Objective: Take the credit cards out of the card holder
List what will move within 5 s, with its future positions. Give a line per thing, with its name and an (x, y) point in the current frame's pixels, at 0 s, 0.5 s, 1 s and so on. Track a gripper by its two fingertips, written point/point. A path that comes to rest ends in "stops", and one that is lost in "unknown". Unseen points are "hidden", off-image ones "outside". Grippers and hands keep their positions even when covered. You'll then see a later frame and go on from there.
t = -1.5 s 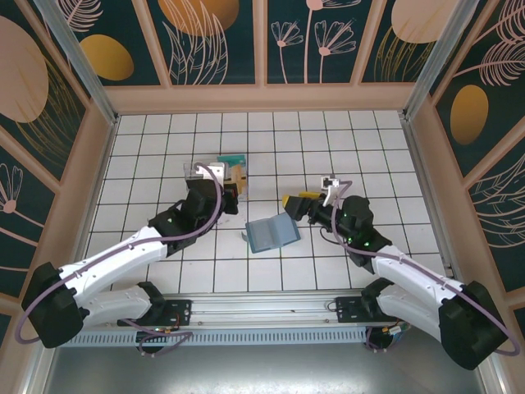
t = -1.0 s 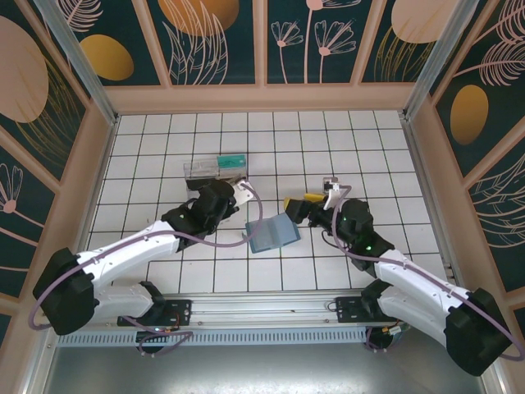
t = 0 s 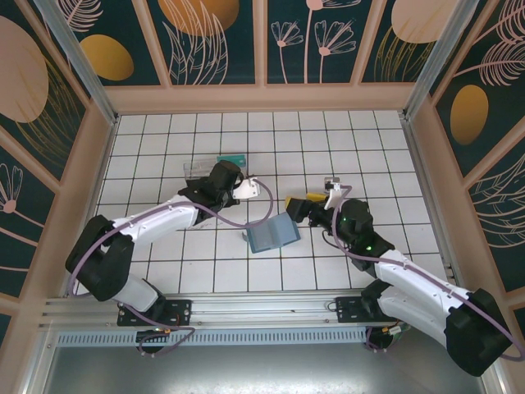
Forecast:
robot's left gripper: (232, 181)/(232, 181) (232, 185)/(232, 186) (230, 185)/(230, 186) (227, 176)/(230, 187) (222, 156)/(238, 180) (216, 165)/(239, 170) (251, 218)/(262, 216) (257, 232)/(267, 228) (253, 237)/(262, 234) (257, 237)/(266, 234) (262, 236)/(280, 231)
robot's right gripper: (289, 195)/(309, 191) (288, 196)/(308, 192) (288, 196)/(308, 192) (288, 196)/(308, 192) (288, 196)/(308, 193) (285, 202)/(294, 201) (287, 220)/(291, 220) (288, 227)/(291, 226) stops

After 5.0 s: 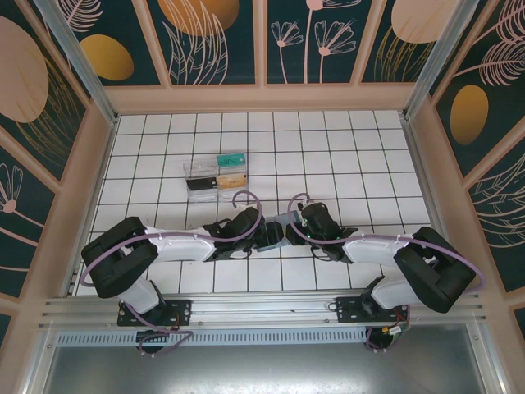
robot's left gripper: (263, 236)/(281, 231) (263, 236)/(280, 231) (263, 235)/(281, 231) (266, 234)/(285, 230) (266, 231)/(287, 226) (284, 227)/(303, 224) (261, 225)/(262, 225) (254, 234)/(254, 234) stops
robot's right gripper: (288, 226)/(292, 226) (296, 213)/(303, 213) (300, 224)/(301, 224) (296, 224)/(298, 224) (296, 219)/(305, 219) (308, 220)/(318, 221) (291, 216)/(297, 216) (271, 222)/(275, 222) (269, 227)/(272, 227) stops

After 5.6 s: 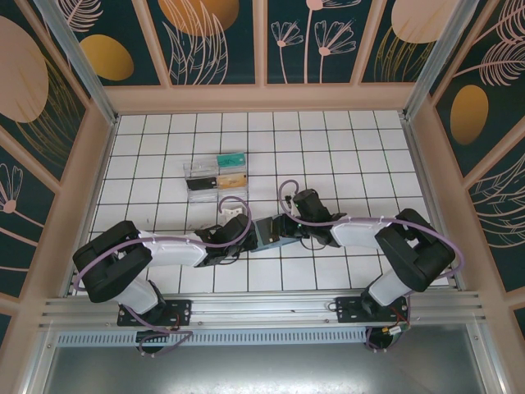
black credit card: (270, 230) (271, 229) (277, 221) (285, 210) (283, 208) (278, 209) (278, 209) (240, 192) (224, 194) hidden hidden
robot's left gripper: (254, 235)/(254, 235) (254, 235)/(254, 235) (254, 236)/(254, 235) (246, 219)/(259, 214) (265, 212)/(270, 209) (270, 211)/(272, 210) (273, 208)/(273, 208) (246, 193)/(247, 193) (216, 200)/(216, 201) (201, 195)/(201, 195) (206, 187)/(206, 187)
robot's right gripper: (273, 223)/(278, 223) (273, 224)/(274, 224) (288, 217)/(288, 217) (294, 202)/(294, 202) (292, 201)/(292, 201) (287, 205)/(287, 205) (285, 205)/(290, 203) (288, 202)/(302, 201) (291, 205)/(308, 203) stops

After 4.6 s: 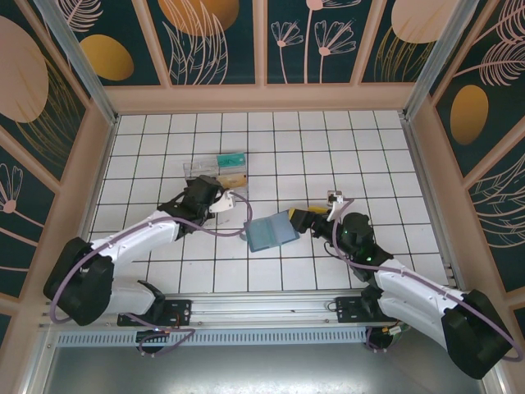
robot's left gripper: (203, 194)/(203, 195) (207, 185)/(207, 186) (206, 185)/(206, 185) (205, 185)/(205, 185) (205, 186)/(205, 187) (201, 180)/(203, 185) (201, 184)/(201, 184) (198, 185)/(198, 185) (201, 186)/(201, 186) (203, 184)/(203, 184) (204, 182)/(204, 182)

